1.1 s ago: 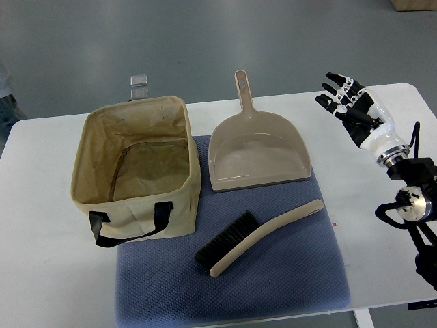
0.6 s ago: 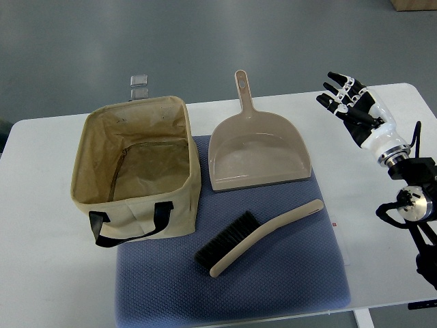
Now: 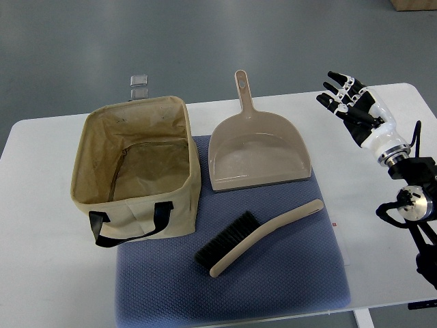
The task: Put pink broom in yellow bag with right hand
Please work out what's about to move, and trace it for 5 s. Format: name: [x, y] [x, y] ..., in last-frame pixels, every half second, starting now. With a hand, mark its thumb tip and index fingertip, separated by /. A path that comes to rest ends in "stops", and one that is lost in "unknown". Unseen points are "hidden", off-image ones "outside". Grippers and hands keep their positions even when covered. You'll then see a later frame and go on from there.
pink hand broom with black bristles: [253, 238] [253, 238] [253, 238] [253, 238] [253, 238] [253, 238] [253, 238] [252, 238] [249, 224] [274, 158] [253, 125]
white and black five-fingered robot hand: [336, 110]/[328, 73] [338, 106]/[331, 69] [336, 103]/[327, 63] [293, 127]/[293, 83] [284, 202]/[265, 172] [285, 229]/[260, 206] [281, 228]/[262, 215] [278, 225]/[263, 219] [275, 206]/[263, 201] [305, 147]/[293, 139] [287, 112]/[274, 104]

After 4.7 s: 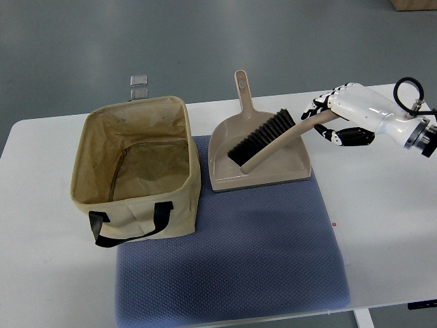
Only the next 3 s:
pink hand broom with black bristles: [282, 137] [238, 119] [195, 101] [176, 127] [161, 152] stops
white and black five-fingered robot hand: [315, 126]/[302, 118] [272, 105]/[259, 97] [230, 83]/[216, 76] [235, 91]/[221, 68] [250, 99]/[239, 63] [307, 102]/[310, 69] [339, 131]/[325, 93]

